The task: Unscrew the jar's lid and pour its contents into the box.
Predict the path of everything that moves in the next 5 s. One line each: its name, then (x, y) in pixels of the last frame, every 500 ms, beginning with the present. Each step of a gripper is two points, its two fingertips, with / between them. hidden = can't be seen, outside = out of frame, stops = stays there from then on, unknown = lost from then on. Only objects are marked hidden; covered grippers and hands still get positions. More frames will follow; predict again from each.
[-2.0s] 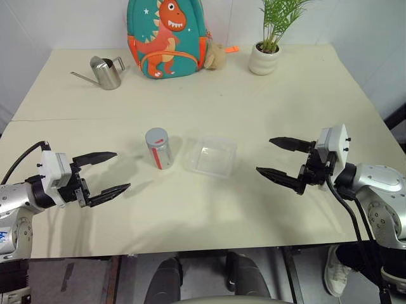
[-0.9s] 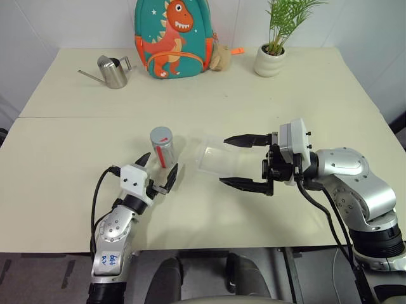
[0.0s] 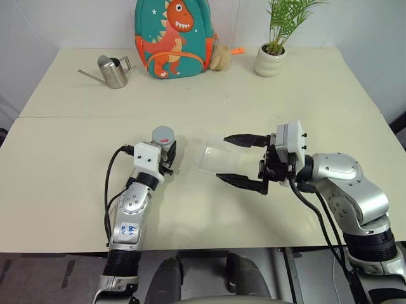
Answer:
silver jar with red stripe: (165, 149) (159, 138) (169, 143) (180, 149) (189, 160) (185, 155) (178, 144) stops
grey lid with red arrow: (163, 136) (154, 123) (165, 128) (176, 132) (186, 143) (182, 137) (174, 125) stops
left gripper: (155, 137)/(176, 141) (155, 126)/(174, 135) (168, 132)/(183, 143) (180, 137)/(193, 151) (195, 147)/(204, 167) (191, 142)/(199, 162) (183, 131)/(194, 147) stops
right gripper: (223, 139)/(216, 175) (207, 96)/(192, 128) (192, 107)/(180, 135) (177, 118)/(169, 142) (169, 134)/(176, 163) (169, 121)/(179, 158) (171, 94)/(166, 131) (171, 99)/(165, 132) (226, 88)/(218, 119) (196, 94)/(188, 126) (162, 100)/(154, 133)

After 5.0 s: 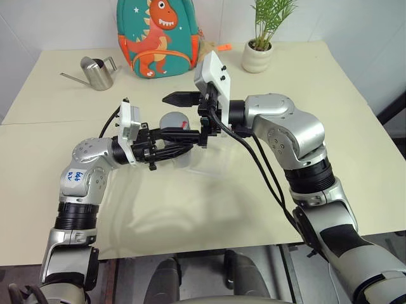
grey lid with red arrow: (174, 124) (175, 125) (174, 125) (174, 125) (175, 123) (176, 124) (176, 123) (176, 123) (176, 124) (176, 116) (201, 116)
right gripper: (162, 100)/(154, 133) (173, 96)/(166, 129) (185, 90)/(180, 124) (164, 105)/(155, 138) (187, 97)/(180, 129) (194, 97)/(188, 129) (183, 101)/(175, 133) (179, 105)/(171, 137) (177, 105)/(171, 138) (168, 102)/(163, 131) (194, 106)/(187, 124)

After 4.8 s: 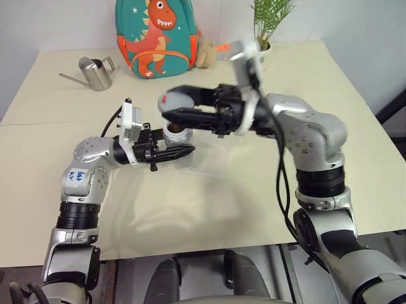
silver jar with red stripe: (180, 143) (171, 135) (168, 131) (179, 122) (191, 102) (205, 102) (222, 108) (197, 110) (171, 112) (119, 125) (82, 139)
grey lid with red arrow: (176, 104) (240, 135) (276, 156) (276, 159) (280, 160) (283, 161) (285, 162) (282, 161) (279, 159) (275, 158) (274, 158)
small brown pellet: hidden hidden hidden hidden hidden hidden (232, 167) (229, 158) (225, 150) stops
left gripper: (185, 131)/(195, 148) (177, 124)/(187, 139) (174, 121)/(184, 135) (184, 112)/(192, 127) (192, 89)/(204, 110) (208, 96)/(219, 93) (232, 107)/(239, 112) (200, 105)/(212, 115) (169, 103)/(185, 117) (114, 119)/(134, 124) (74, 133)/(98, 136)
right gripper: (167, 92)/(161, 114) (235, 126)/(227, 139) (281, 146)/(265, 155) (270, 120)/(254, 144) (264, 135)/(252, 164) (265, 143)/(253, 171) (263, 141)/(250, 168) (260, 142)/(248, 168) (258, 142)/(246, 168) (248, 136)/(238, 163) (239, 133)/(229, 160)

